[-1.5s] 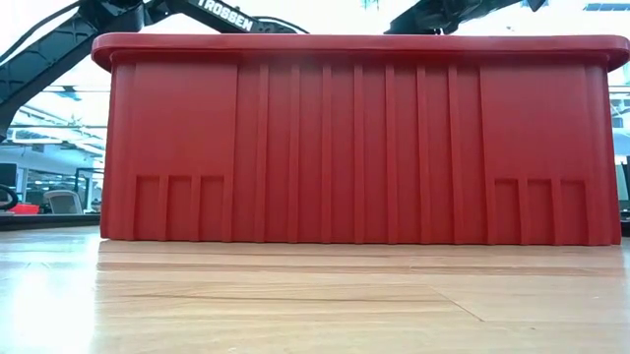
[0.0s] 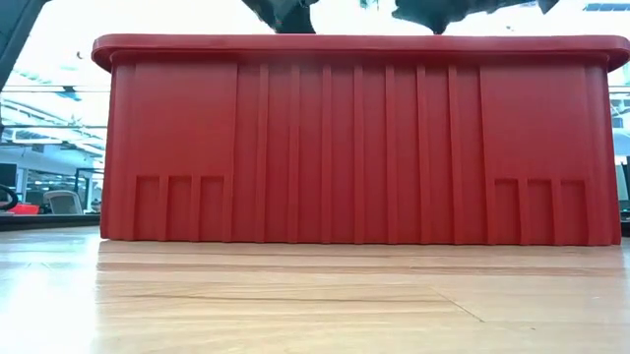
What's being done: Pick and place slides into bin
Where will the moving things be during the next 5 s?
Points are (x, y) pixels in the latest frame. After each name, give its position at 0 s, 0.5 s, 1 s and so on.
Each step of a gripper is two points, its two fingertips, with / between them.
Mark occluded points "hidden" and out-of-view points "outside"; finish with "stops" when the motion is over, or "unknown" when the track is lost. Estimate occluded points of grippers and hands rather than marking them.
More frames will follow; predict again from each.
left gripper: (311, 53)/(303, 55) outside outside outside outside outside outside (105, 5)/(110, 22) (102, 18)/(108, 34) (100, 14)/(106, 29) (113, 0)/(109, 34)
right gripper: (396, 3)/(392, 14) outside outside outside (486, 3)/(491, 7) (503, 3)/(509, 7) (522, 8)/(528, 12) (531, 23)/(537, 28) (541, 27)/(547, 30) (534, 31)/(540, 36) (522, 0)/(535, 34)

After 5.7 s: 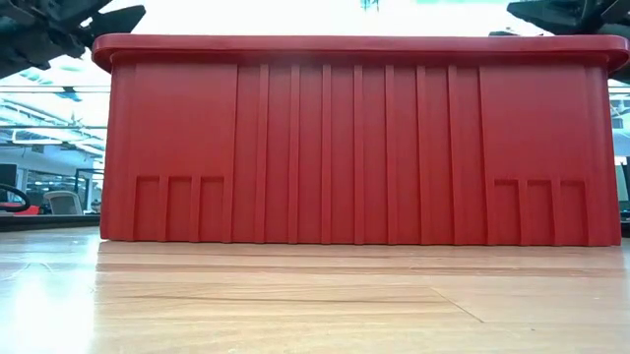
left gripper: (145, 10)/(144, 40) (134, 15)/(153, 31) (134, 20)/(150, 36) stops
right gripper: (507, 8)/(489, 33) (506, 12)/(489, 34) (512, 7)/(493, 30) (518, 3)/(496, 26) (525, 0)/(498, 16) stops

